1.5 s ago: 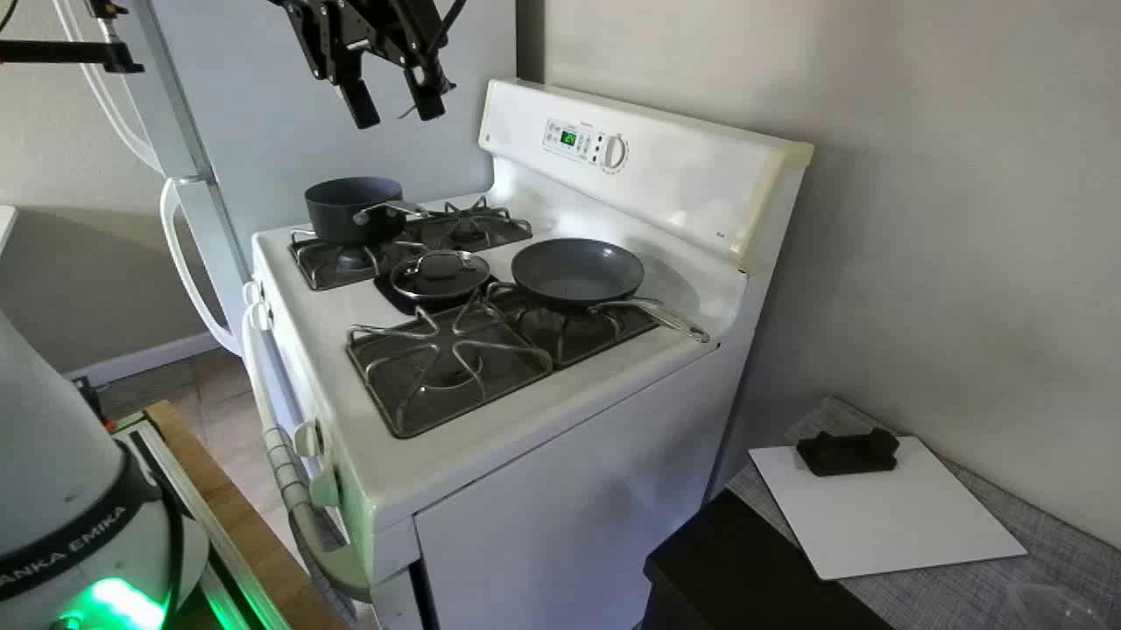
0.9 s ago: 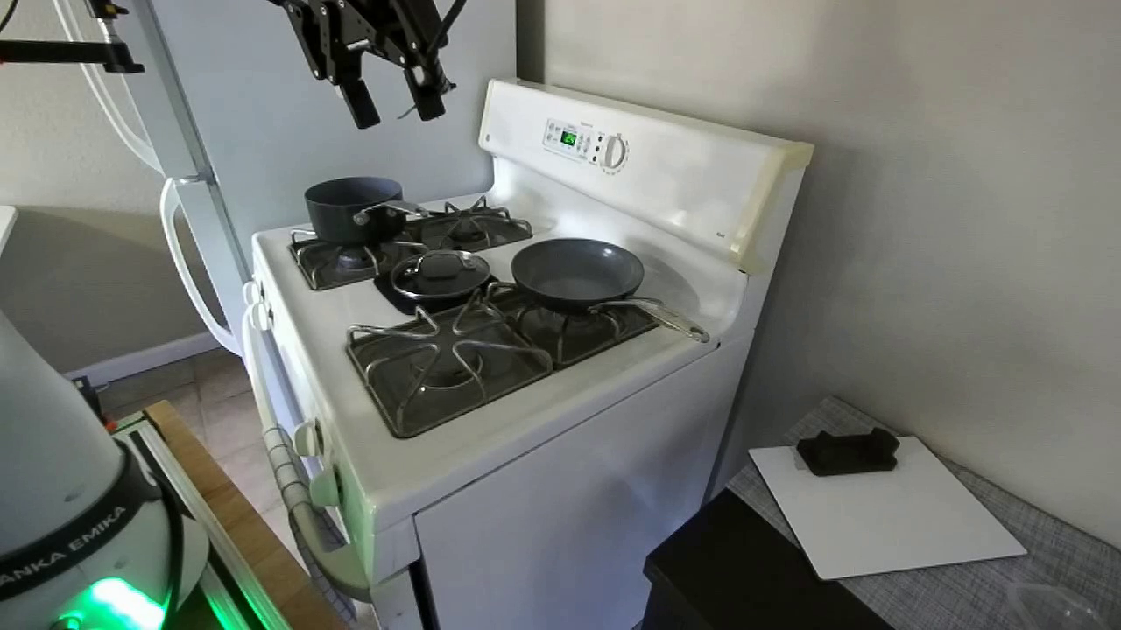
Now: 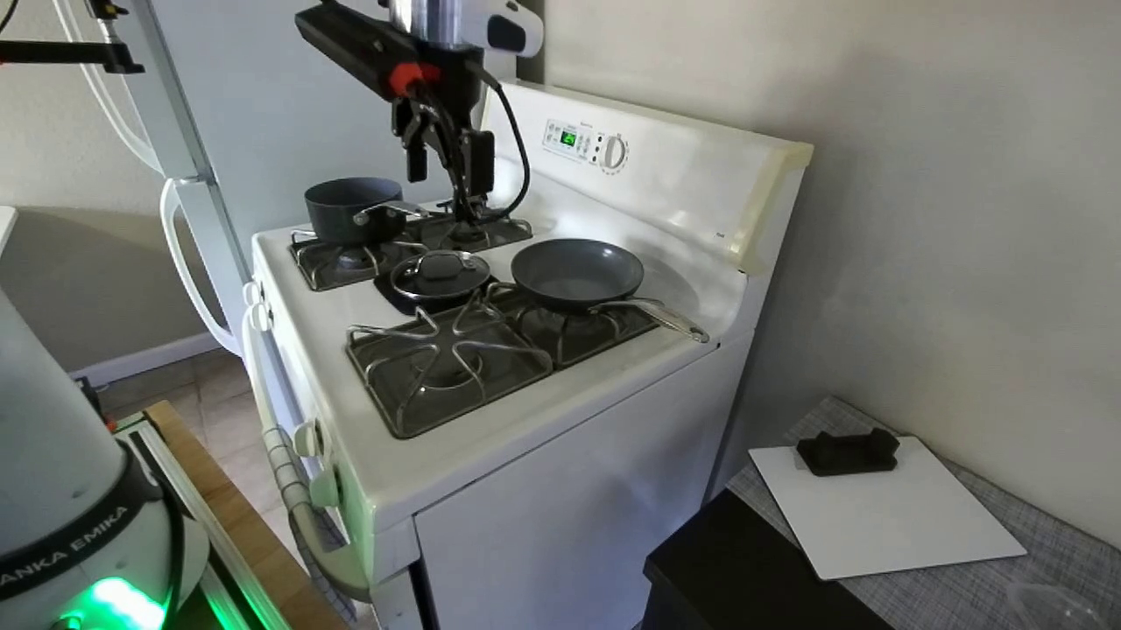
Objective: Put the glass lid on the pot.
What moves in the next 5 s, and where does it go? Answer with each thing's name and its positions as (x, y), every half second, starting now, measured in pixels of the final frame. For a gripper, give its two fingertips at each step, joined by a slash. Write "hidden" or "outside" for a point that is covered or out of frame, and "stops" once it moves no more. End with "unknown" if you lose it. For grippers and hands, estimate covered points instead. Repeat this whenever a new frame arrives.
gripper: (463, 220)/(420, 184) (442, 250)/(413, 206) (454, 267)/(431, 220) (461, 269)/(443, 221) (460, 268)/(455, 223) (455, 264)/(455, 224) (453, 266)/(455, 231) (450, 270)/(450, 249) (452, 269)/(452, 251) (450, 265)/(450, 259) (450, 264)/(450, 261)

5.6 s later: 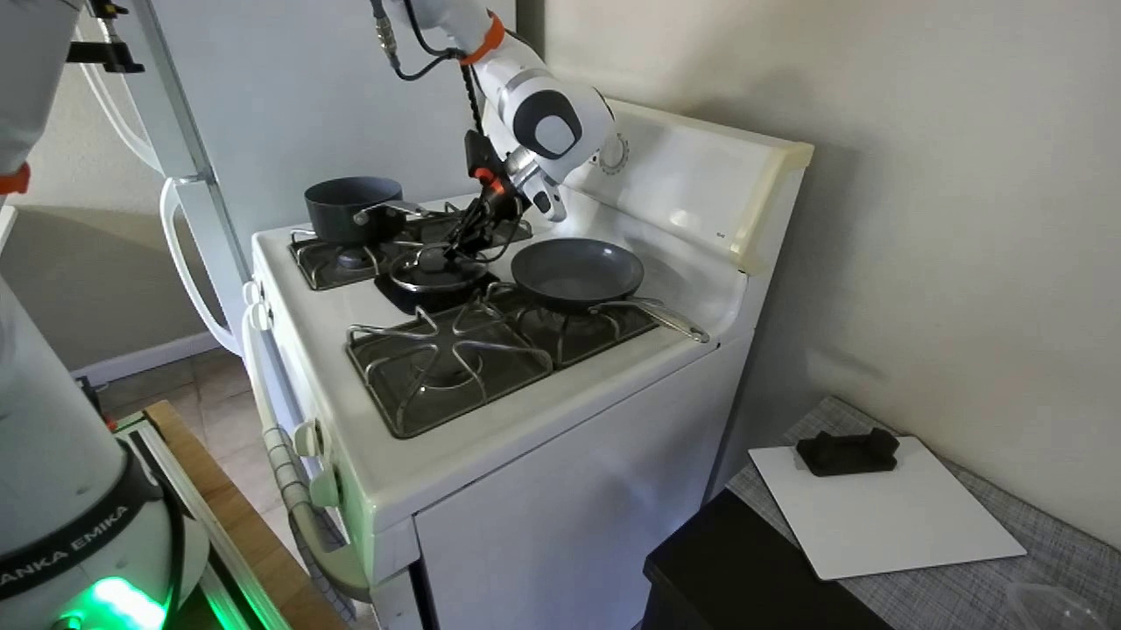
glass lid: (438, 266) (451, 251) (469, 224) (472, 191) (456, 164) (419, 159) (384, 167) (375, 168) (374, 168) (367, 170) (352, 173)
gripper: (448, 258)/(448, 256) (458, 242)/(458, 239) (478, 216)/(478, 214) (480, 182)/(480, 179) (465, 153)/(465, 150) (425, 150)/(425, 147) (387, 160)/(387, 157) (382, 160)/(382, 157) (382, 158)/(381, 155) (375, 161)/(374, 159) (358, 162)/(357, 159)

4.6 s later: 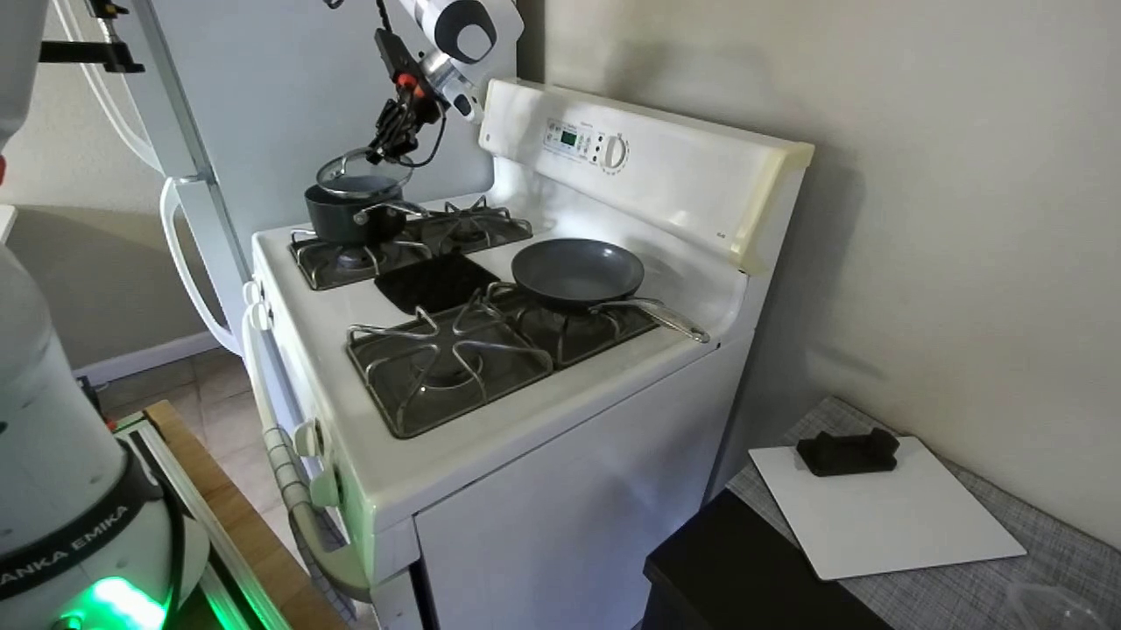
gripper: (372, 162)/(371, 159) (357, 163)/(356, 161) (356, 171)/(355, 169) (358, 172)/(357, 170) (359, 172)/(358, 169) (358, 174)/(357, 171) (359, 176)/(358, 173) (361, 177)/(358, 169) (376, 163)/(366, 140) (398, 120)/(374, 100) (407, 88)/(380, 67)

